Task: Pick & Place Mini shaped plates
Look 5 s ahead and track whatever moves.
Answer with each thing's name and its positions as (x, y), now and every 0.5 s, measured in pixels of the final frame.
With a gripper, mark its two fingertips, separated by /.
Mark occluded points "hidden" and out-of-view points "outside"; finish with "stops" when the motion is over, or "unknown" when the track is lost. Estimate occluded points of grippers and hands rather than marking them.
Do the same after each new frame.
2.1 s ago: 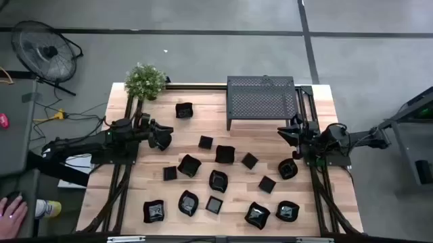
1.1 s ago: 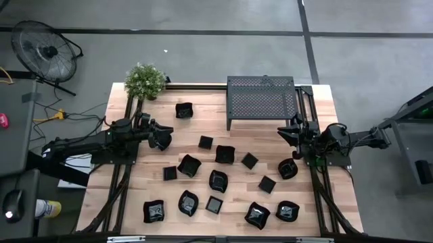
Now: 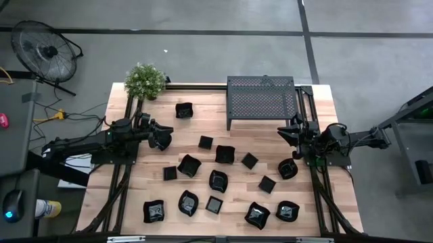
robot's right gripper: (278, 132)/(278, 129) (278, 132)/(278, 129) (278, 132)/(278, 129) (278, 132)/(277, 129) (276, 132)/(276, 131) (277, 141)/(277, 139) (281, 157)/(282, 156) (290, 162)/(293, 162) (283, 167)/(287, 166) (271, 168)/(279, 166) (273, 169)/(281, 168)

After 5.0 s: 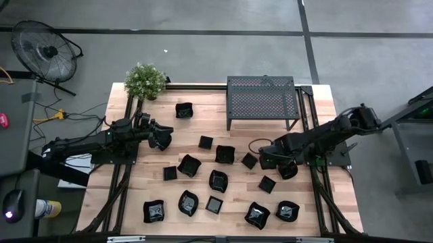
black wavy-edged mini plate: (288, 169) (288, 169) (288, 169) (289, 169) (289, 169) (289, 169) (289, 169) (290, 170) (289, 170) (285, 166) (282, 151)
robot's right gripper: (273, 169)/(281, 168) (276, 170)/(282, 170) (277, 171)/(279, 170) (277, 171)/(279, 171) (277, 171)/(283, 170) (277, 171)/(282, 170) (278, 171)/(284, 170) (280, 171)/(281, 171) (280, 172)/(280, 172) (281, 172)/(281, 172) (284, 154)/(284, 154)

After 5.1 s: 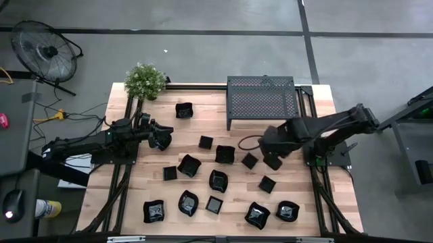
black wavy-edged mini plate: (281, 148) (279, 119) (279, 97) (280, 90) stops
robot's right gripper: (280, 149)/(280, 149) (276, 117)/(276, 117) (283, 96)/(283, 96) (283, 91)/(283, 91) (281, 93)/(281, 93) (280, 94)/(280, 94) (281, 95)/(281, 95) (280, 100)/(281, 95) (280, 99)/(282, 92) (270, 115)/(273, 108) (270, 146)/(275, 139)

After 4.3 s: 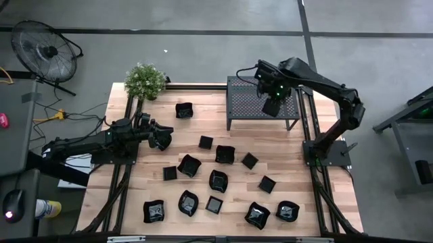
robot's right gripper: (273, 106)/(276, 99) (269, 133)/(272, 126) (277, 161)/(281, 155) (277, 177)/(281, 172) (271, 181)/(275, 176) (270, 182)/(273, 176) (268, 182)/(271, 177) (268, 182)/(271, 177) (268, 183)/(271, 178) stops

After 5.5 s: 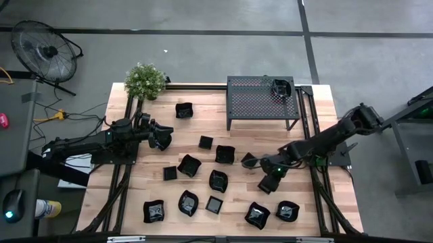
black square mini plate: (266, 186) (265, 174) (255, 138) (251, 100) (244, 90) stops
robot's right gripper: (270, 182)/(270, 182) (270, 169)/(270, 169) (260, 134)/(260, 134) (255, 100)/(255, 100) (249, 93)/(249, 93) (249, 91)/(249, 91) (248, 91)/(250, 92) (247, 92)/(248, 93) (256, 107)/(258, 107) (274, 138)/(276, 137) (290, 160)/(294, 156)

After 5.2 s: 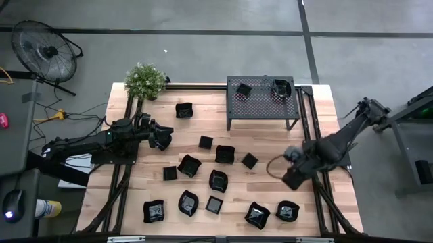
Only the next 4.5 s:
robot's right gripper: (290, 177)/(294, 172) (285, 201)/(288, 197) (285, 200)/(285, 194) (285, 201)/(285, 195) (289, 204)/(287, 198) (287, 206)/(285, 200) (284, 205)/(282, 199) (284, 206)/(282, 201) (284, 207)/(282, 202) (284, 205)/(283, 204)

